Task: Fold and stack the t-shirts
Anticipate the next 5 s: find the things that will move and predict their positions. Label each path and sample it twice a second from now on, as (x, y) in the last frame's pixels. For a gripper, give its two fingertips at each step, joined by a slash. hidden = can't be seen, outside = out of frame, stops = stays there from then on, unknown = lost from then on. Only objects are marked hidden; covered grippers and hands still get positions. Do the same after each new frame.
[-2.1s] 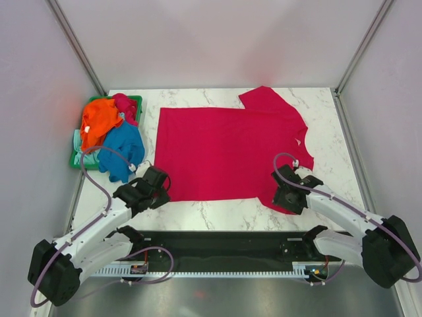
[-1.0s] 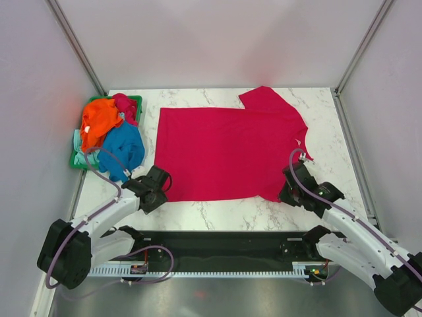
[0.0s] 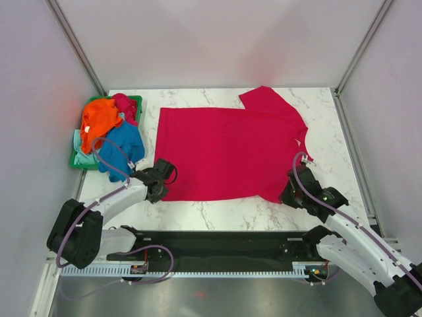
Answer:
crimson t-shirt: (234, 151) (235, 152) (236, 148) (239, 148) (239, 148) (238, 149) (236, 151) (235, 150) (236, 146) (236, 144) (236, 142)
robot's left gripper: (159, 196)/(159, 196) (158, 183)/(158, 183) (158, 166)/(158, 166) (157, 156)/(157, 156) (160, 164)/(160, 164) (159, 167)/(159, 167) (158, 176)/(158, 176) (159, 182)/(159, 182) (158, 169)/(158, 169) (158, 164)/(158, 164) (157, 161)/(161, 160)
robot's right gripper: (279, 197)/(281, 198) (284, 201)/(286, 201) (278, 179)/(281, 180) (283, 162)/(286, 163) (268, 198)/(285, 202) (275, 197)/(275, 197) (284, 197)/(284, 197) (285, 186)/(285, 186) (284, 170)/(284, 170) (283, 157)/(283, 157) (282, 153)/(285, 154)

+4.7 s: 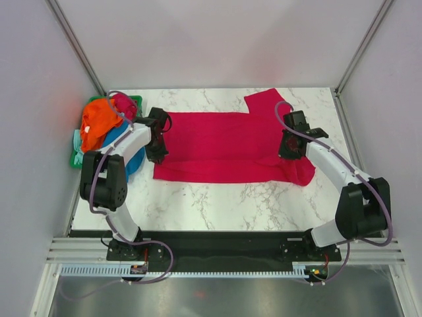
robot's left gripper: (159, 163)/(159, 163) (150, 156)/(161, 153) (149, 162)/(159, 160) (154, 176)/(163, 176) (156, 175)/(164, 174) (156, 174)/(164, 174) (157, 174)/(165, 174) (151, 179)/(161, 176) (147, 190)/(156, 184) (150, 185)/(160, 178) (154, 177)/(162, 171)
robot's right gripper: (283, 157)/(283, 157) (280, 141)/(293, 146) (282, 144)/(294, 149) (280, 157)/(288, 160) (281, 159)/(288, 161) (290, 146)/(290, 146) (292, 128)/(307, 129) (293, 160)/(312, 171) (301, 174)/(314, 185) (305, 177)/(306, 178) (304, 176)/(304, 176)

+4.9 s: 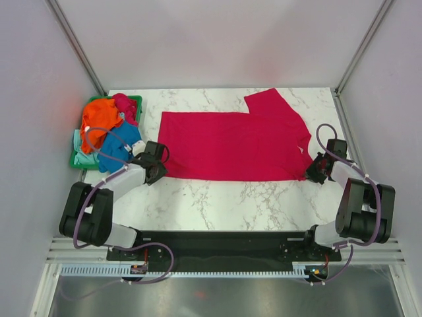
crimson t-shirt: (236, 142) (236, 142) (236, 142) (236, 144) (232, 154) stops
robot's left gripper: (153, 178)/(161, 172) (154, 173)/(166, 165) (161, 171)/(161, 171) (155, 166)/(155, 166) (145, 186)/(163, 172) (134, 177)/(156, 168) (132, 177)/(152, 168) stops
robot's right gripper: (304, 176)/(304, 176) (303, 175)/(303, 175) (303, 175)/(304, 175) (309, 173)/(310, 174) (309, 164)/(324, 179) (283, 104)/(301, 112) (263, 96)/(280, 101) (257, 96)/(265, 98) (265, 97)/(271, 98) (265, 98)/(280, 101) (270, 89)/(285, 92)

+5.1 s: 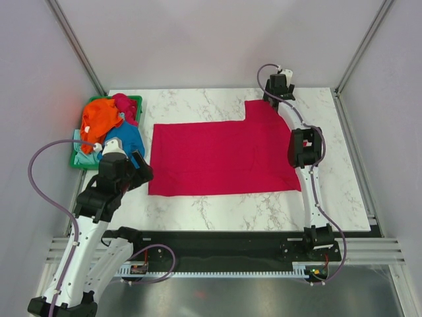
crimson t-shirt: (232, 154) (232, 154) (232, 154) (231, 155) (230, 157) (229, 158) (229, 158) (229, 158) (229, 161) (229, 165) (230, 167)
robot's left gripper: (132, 177)/(151, 168) (131, 176)/(150, 168) (138, 160)/(157, 153) (152, 117)/(167, 111) (150, 125)/(163, 120) (154, 125)/(160, 123) (155, 127)/(159, 125) (157, 128)/(157, 128) (150, 123)/(150, 123) (148, 139)/(148, 139) (149, 146)/(149, 146)
robot's right gripper: (270, 97)/(285, 100) (279, 100)/(279, 100) (270, 100)/(270, 100) (251, 103)/(251, 103) (245, 116)/(245, 116) (246, 123)/(246, 123) (246, 125)/(246, 125) (249, 126)/(249, 126) (275, 113)/(275, 113) (294, 125)/(294, 125) (296, 142)/(296, 142)

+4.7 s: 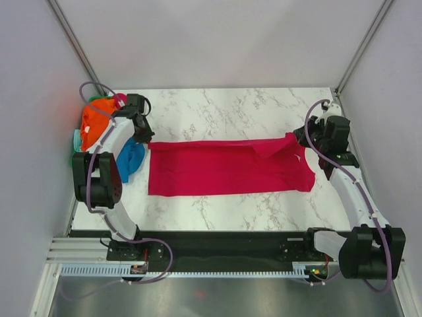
crimson t-shirt: (229, 166) (230, 168) (230, 168) (228, 162) (231, 156) (232, 155) stops
robot's left gripper: (148, 142)/(148, 142) (147, 157)/(149, 157) (143, 158)/(156, 154) (162, 165)/(173, 163) (189, 188)/(199, 188) (228, 212)/(238, 213) (213, 223)/(228, 225) (198, 187)/(213, 186) (191, 202)/(203, 201) (194, 208)/(206, 208) (197, 213)/(209, 212)
robot's right gripper: (296, 131)/(296, 131) (297, 158)/(299, 159) (292, 162)/(301, 170) (273, 155)/(284, 162) (252, 108)/(263, 116) (220, 96)/(230, 103) (219, 96)/(231, 102) (231, 78)/(247, 81) (266, 177)/(283, 183) (257, 208)/(270, 212) (260, 210)/(261, 210)

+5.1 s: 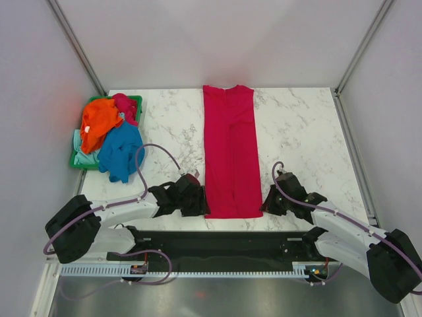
crimson t-shirt: (231, 153) (231, 153) (230, 158) (229, 142) (229, 135) stops
robot's left gripper: (199, 213)/(210, 212) (207, 213)/(207, 213) (204, 216)/(204, 216) (205, 174)/(205, 174) (204, 144)/(204, 144) (201, 139)/(207, 137) (187, 138)/(196, 135) (188, 179)/(198, 176) (195, 177)/(204, 174) (197, 175)/(206, 172) (201, 174)/(208, 172)
robot's right gripper: (260, 210)/(260, 210) (260, 209)/(260, 209) (263, 211)/(263, 211) (258, 173)/(258, 173) (257, 141)/(257, 141) (250, 134)/(257, 136) (256, 135)/(272, 141) (253, 168)/(266, 174) (249, 166)/(259, 171) stops

